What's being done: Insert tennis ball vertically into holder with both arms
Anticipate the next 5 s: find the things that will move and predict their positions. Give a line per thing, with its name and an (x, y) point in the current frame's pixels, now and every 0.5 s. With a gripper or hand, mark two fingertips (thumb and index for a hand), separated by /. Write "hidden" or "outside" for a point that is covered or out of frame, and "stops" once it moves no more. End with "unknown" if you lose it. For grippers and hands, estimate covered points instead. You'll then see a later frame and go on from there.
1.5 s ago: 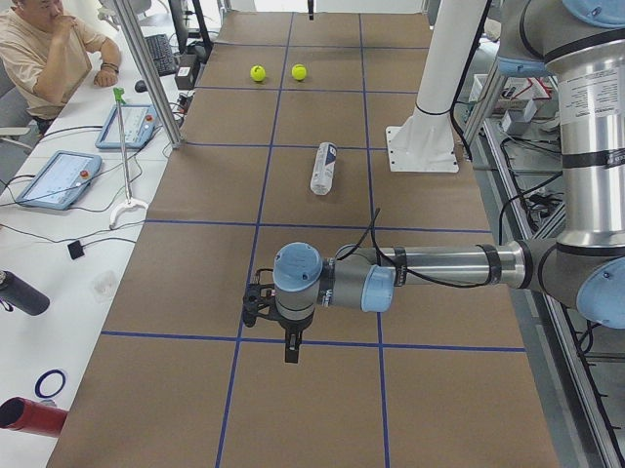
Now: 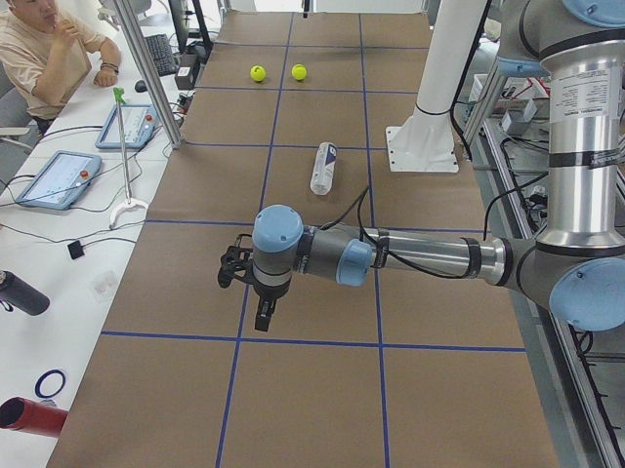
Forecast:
human hand on the left: (59, 23)/(57, 14) (70, 46)/(72, 45) (80, 68)/(87, 76) (71, 83)/(78, 88) (63, 98)/(69, 101) outside outside outside outside outside outside
human hand on the right: (96, 81)/(101, 86) (96, 81)/(101, 86) (95, 81)/(100, 86) (88, 81)/(94, 85) (81, 82)/(87, 84) (79, 81)/(84, 83) (80, 81)/(85, 81) (81, 80)/(86, 79) (85, 75)/(90, 73) stops
robot's left gripper: (264, 325)/(273, 291) (234, 300)/(249, 269) (201, 273)/(221, 244) (195, 229)/(220, 206) (203, 149)/(231, 135) (240, 119)/(266, 111) (275, 125)/(300, 120) (282, 127)/(307, 124) (291, 133)/(315, 132) (318, 139)/(341, 140) (323, 140)/(345, 142)

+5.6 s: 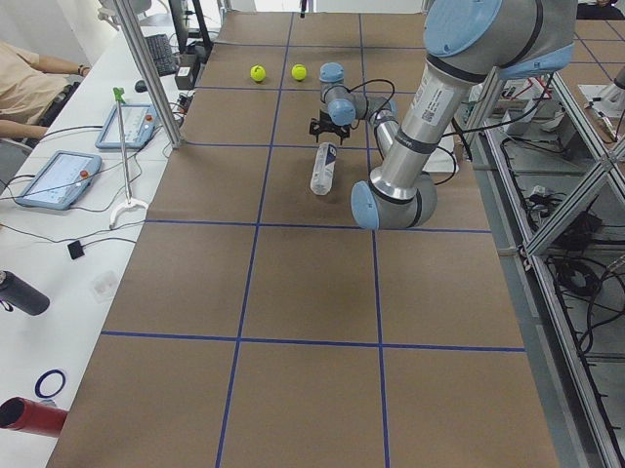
clear tennis ball can: (323, 168) (323, 168) (322, 168) (320, 168) (319, 169) (318, 169) (315, 157) (313, 148) hidden hidden hidden
human hand on the left: outside outside outside outside outside outside outside (18, 87)/(23, 95) (32, 97)/(38, 104) (46, 106)/(53, 113) (50, 108)/(57, 114)
human hand on the right: (85, 74)/(90, 71) (85, 74)/(90, 71) (85, 74)/(90, 71) (85, 74)/(90, 71) (85, 74)/(90, 71) (85, 74)/(90, 71) (52, 63)/(52, 65) (34, 58)/(32, 63) (51, 68)/(53, 73) (68, 79)/(74, 82) (72, 81)/(78, 84)
robot's left gripper: (318, 142)/(340, 145) (316, 145)/(338, 147) (313, 150)/(334, 153) (312, 153)/(333, 155) (311, 153)/(332, 156) (311, 155)/(331, 157) (309, 150)/(326, 153) (305, 123)/(323, 125) (302, 91)/(321, 92) (298, 72)/(317, 73) (287, 74)/(306, 73)

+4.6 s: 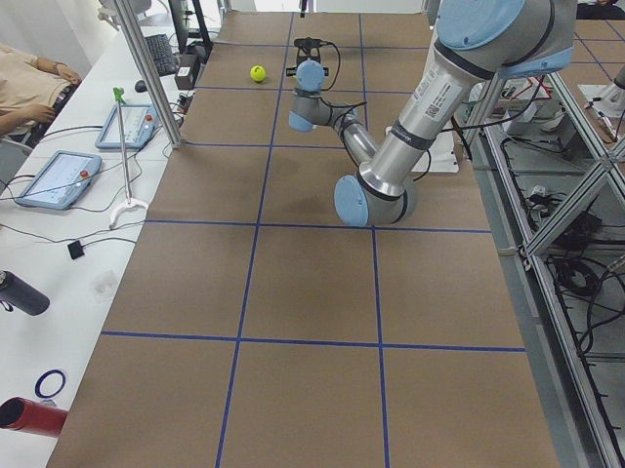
yellow tennis ball: hidden hidden hidden (299, 72) (299, 72) (299, 72) (299, 72) (299, 72) (296, 65) (293, 57) (290, 50)
robot's left gripper: (296, 71)/(315, 71) (286, 76)/(305, 74) (293, 86)/(311, 83) (296, 88)/(314, 85) (297, 88)/(315, 85) (298, 89)/(315, 85) (298, 88)/(316, 85) (298, 89)/(316, 85) (298, 89)/(316, 85) (299, 89)/(317, 85) (302, 93)/(320, 89)
robot's right gripper: (303, 18)/(302, 9) (303, 18)/(302, 10) (296, 15)/(298, 9) (286, 26)/(290, 21) (286, 52)/(289, 43) (294, 67)/(296, 57) (297, 72)/(299, 62) (298, 76)/(299, 66) (298, 77)/(299, 70) (296, 71)/(297, 65) (289, 54)/(292, 49)

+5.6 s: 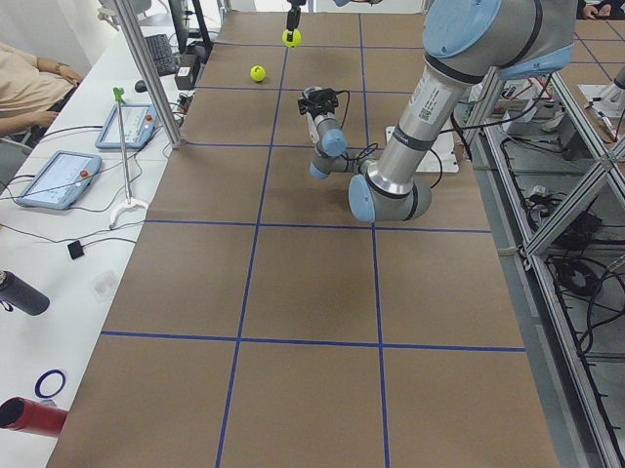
yellow tennis ball: (291, 38) (290, 35) (291, 35) (292, 36) (294, 37) (295, 39) (296, 42) (297, 51) (299, 62) (303, 76) (307, 89)
robot's right gripper: (290, 42)/(293, 39) (288, 38)/(292, 36) (288, 37)/(292, 35) (290, 38)/(294, 36) (291, 39)/(295, 38) (292, 42)/(297, 40) (293, 45)/(298, 43) (295, 50)/(300, 48) (295, 68)/(301, 65) (302, 87)/(307, 81) (304, 94)/(309, 87)

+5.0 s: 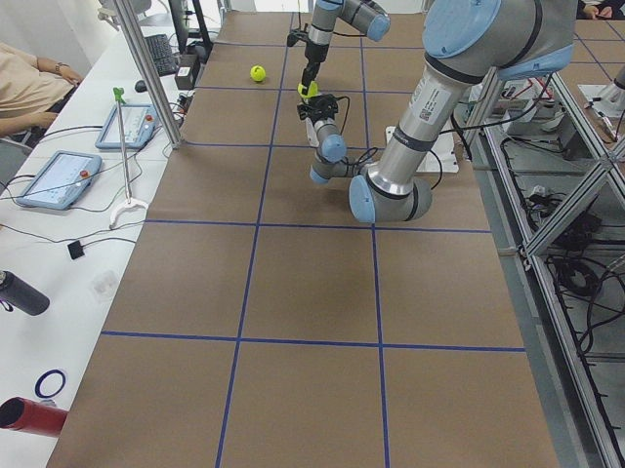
yellow tennis ball: (308, 90) hidden hidden (314, 136) stops
yellow tennis ball: (258, 73) (258, 73) (258, 73) (258, 73) (258, 73) (258, 73) (258, 73) (258, 73) (258, 73) (263, 67) (268, 61)
robot's right gripper: (304, 94)/(309, 87) (305, 95)/(311, 85) (305, 93)/(311, 83) (291, 74)/(295, 64) (262, 46)/(264, 35) (237, 49)/(238, 39) (244, 63)/(244, 53) (257, 75)/(256, 64) (261, 80)/(259, 68) (257, 78)/(257, 70) (261, 67)/(262, 61)

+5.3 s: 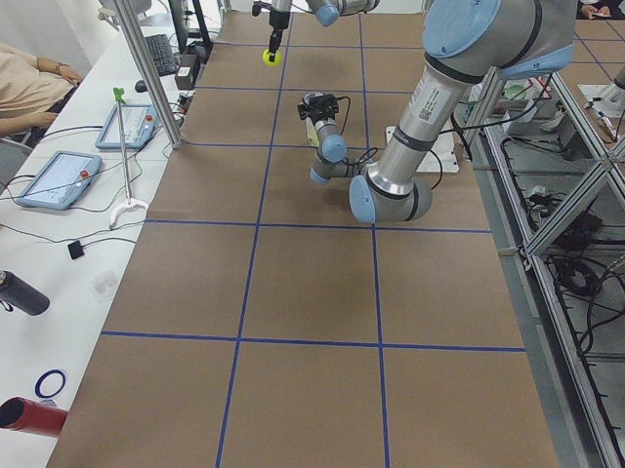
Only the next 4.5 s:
yellow tennis ball: (271, 58) (288, 70) (301, 81) (307, 88) (312, 96) (314, 106) (314, 116) (315, 123) stops
robot's left gripper: (304, 100)/(323, 96) (304, 100)/(323, 96) (304, 99)/(323, 96) (304, 99)/(323, 96) (304, 99)/(323, 96) (304, 99)/(323, 96) (304, 99)/(324, 95) (304, 98)/(324, 95) (304, 92)/(326, 88) (304, 76)/(328, 72)
robot's right gripper: (272, 61)/(275, 56) (285, 71)/(290, 67) (304, 85)/(310, 80) (311, 91)/(316, 84) (311, 91)/(318, 82) (311, 87)/(318, 78) (303, 79)/(310, 70) (288, 57)/(293, 48) (276, 37)/(279, 28) (270, 28)/(271, 17)

